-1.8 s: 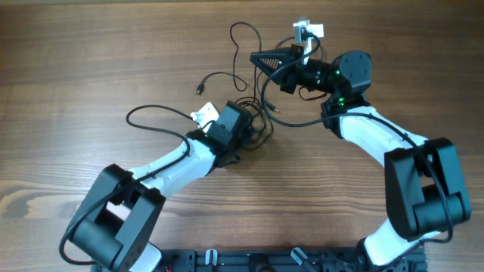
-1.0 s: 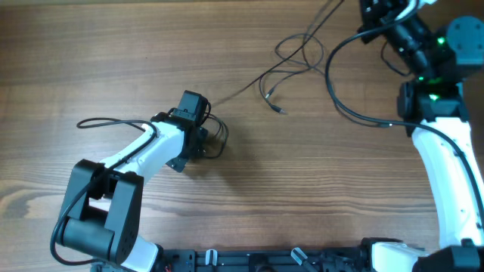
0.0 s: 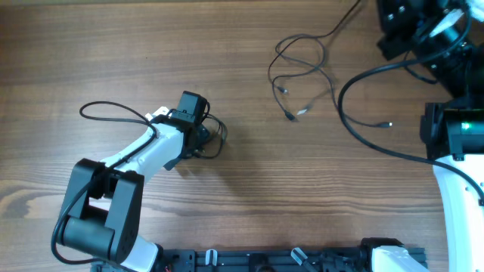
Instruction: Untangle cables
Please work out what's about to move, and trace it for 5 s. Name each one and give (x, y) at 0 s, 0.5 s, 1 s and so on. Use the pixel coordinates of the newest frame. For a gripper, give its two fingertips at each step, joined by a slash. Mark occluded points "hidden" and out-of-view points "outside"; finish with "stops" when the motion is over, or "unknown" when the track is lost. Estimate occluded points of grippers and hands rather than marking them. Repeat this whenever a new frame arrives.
long thin black cable: (333, 42) (303, 83) (273, 125) (256, 151) (256, 154) (259, 142) (292, 84) (367, 46) (355, 57) (344, 66) (333, 66)
robot's right gripper: outside (304, 54)/(304, 54) (260, 133)/(261, 133) (261, 154)/(271, 151) (255, 161)/(274, 151) (268, 154)/(268, 154) (323, 46)/(324, 46) (468, 44)/(469, 44) (421, 37)/(421, 37) (370, 63)/(371, 63) (335, 63)/(346, 64)

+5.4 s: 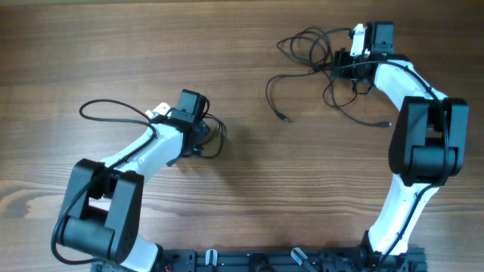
long thin black cable: (327, 65) (325, 65) (321, 68) (315, 70) (313, 70) (312, 70) (312, 70) (312, 70) (311, 70) (315, 68) (308, 67)
robot's right gripper: (332, 64)/(351, 66) (333, 63)/(342, 63) (338, 76)/(348, 74) (328, 79)/(358, 71) (325, 77)/(356, 71) (319, 74)/(348, 71) (314, 81)/(343, 76) (321, 49)/(353, 49) (320, 75)/(342, 78) (339, 83)/(339, 83) (350, 26)/(351, 26)

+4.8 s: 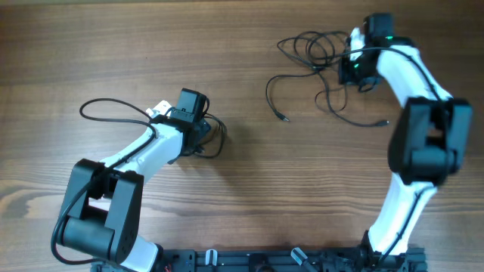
coiled black cable: (206, 136) (206, 136) (206, 136) (203, 135) (164, 134) (41, 156) (20, 158) (25, 155) (29, 153) stops
long thin black cable: (321, 66) (289, 68) (297, 64) (297, 64) (297, 64) (297, 64) (297, 64) (297, 64) (297, 64) (297, 64) (268, 69)
robot's left gripper: (172, 149)/(198, 127) (166, 145)/(193, 122) (166, 148)/(192, 129) (178, 146)/(194, 135) (149, 131)/(149, 131) (10, 162)/(10, 161) (21, 174)/(22, 150) (64, 124)/(73, 88) (181, 74)/(207, 56) (261, 92)/(280, 87) (265, 68)/(265, 68)
robot's right gripper: (345, 74)/(345, 74) (279, 67)/(279, 67) (283, 136)/(316, 135) (283, 147)/(317, 153) (277, 131)/(308, 137) (270, 110)/(301, 115) (270, 110)/(301, 115) (270, 110)/(301, 115) (291, 109)/(321, 115) (346, 98)/(379, 106) (340, 99)/(370, 113)

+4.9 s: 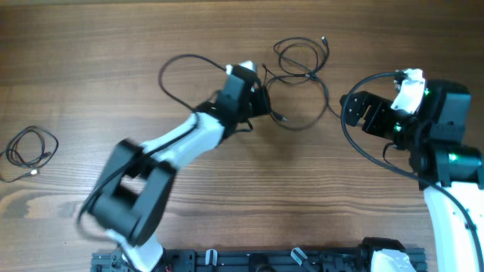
long thin black cable: (297, 64) (189, 81) (93, 67) (53, 78) (47, 84) (46, 88) stops
thicker black USB cable: (314, 82) (307, 83) (306, 83) (306, 83) (306, 83) (306, 83) (306, 83) (306, 83) (303, 82) (285, 78) (232, 71)
robot's left gripper: (269, 97)/(269, 97) (165, 44)/(165, 44) outside outside (32, 81)/(52, 54) (121, 16)/outside (270, 66)/(303, 67) (294, 74)/(328, 82) (292, 71)/(324, 77) (296, 78)/(296, 78) (219, 58)/(219, 58)
robot's right gripper: (342, 99)/(374, 109) (331, 105)/(357, 122) (306, 111)/(334, 122) (299, 109)/(329, 118) (297, 112)/(327, 123) (315, 102)/(343, 119) (348, 112)/(375, 133) (347, 118)/(374, 140) (347, 118)/(374, 140) (348, 113)/(375, 135) (348, 113)/(375, 134)

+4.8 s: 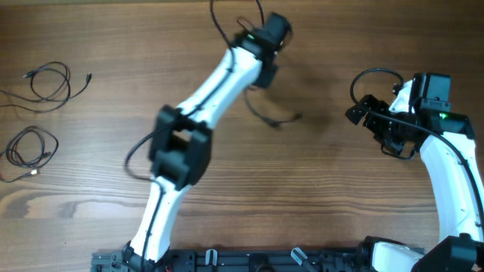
thicker black USB cable: (263, 74) (170, 66) (126, 67) (134, 73) stops
robot's left gripper: (253, 74)/(253, 74) (145, 53)/(145, 53) (116, 54)/(116, 54) (91, 58)/(108, 65) (123, 17)/(165, 24) (156, 52)/(197, 71) (154, 140)/(194, 151) (156, 185)/(192, 188) (146, 167)/(185, 174) (146, 146)/(183, 149) (136, 143)/(175, 145)

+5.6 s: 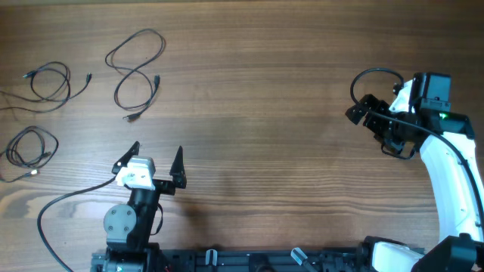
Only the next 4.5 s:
robot's left gripper: (139, 142)/(179, 147) (139, 142)/(179, 147) (136, 142)/(177, 146) (136, 142)/(177, 146) (136, 142)/(177, 146) (136, 142)/(177, 146) (136, 142)/(177, 146) (136, 142)/(177, 146) (136, 142)/(177, 146) (128, 143)/(169, 145)
robot's right gripper: (348, 113)/(375, 134) (348, 113)/(375, 134) (356, 119)/(384, 140) (368, 157)/(402, 167) (387, 157)/(435, 157) (356, 139)/(396, 134) (352, 138)/(390, 138) (352, 140)/(394, 137) stops

